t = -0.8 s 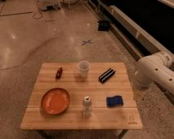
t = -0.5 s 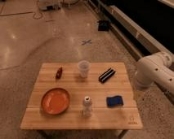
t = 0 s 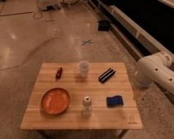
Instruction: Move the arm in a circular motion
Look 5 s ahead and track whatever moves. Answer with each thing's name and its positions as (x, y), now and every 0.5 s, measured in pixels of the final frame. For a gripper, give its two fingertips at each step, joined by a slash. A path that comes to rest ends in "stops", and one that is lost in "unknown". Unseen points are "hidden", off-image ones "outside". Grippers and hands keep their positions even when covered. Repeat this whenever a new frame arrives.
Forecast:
robot's right gripper: (134, 98)/(129, 82) (134, 98)/(129, 82) (133, 95)/(130, 85) (130, 97)/(127, 86) (127, 95)/(125, 85) (129, 95)/(127, 85) (124, 93)/(122, 83) (119, 92)/(117, 82) (115, 92)/(113, 82) (113, 84)/(111, 75) (107, 81)/(106, 73)

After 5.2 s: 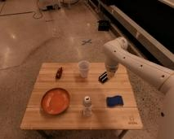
robot's right gripper: (108, 79)/(106, 71) (103, 79)/(102, 71) (99, 76)/(97, 68) (92, 76)/(90, 69) (88, 77)/(85, 70) (87, 77)/(83, 69) (85, 82)/(81, 74) (91, 87)/(87, 78) (93, 88)/(89, 79) (100, 84)/(97, 75) (99, 84)/(95, 75)

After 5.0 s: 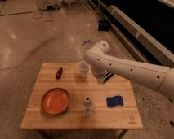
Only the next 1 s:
robot's right gripper: (99, 84)/(95, 75) (100, 81)/(97, 73) (97, 79)/(94, 70)

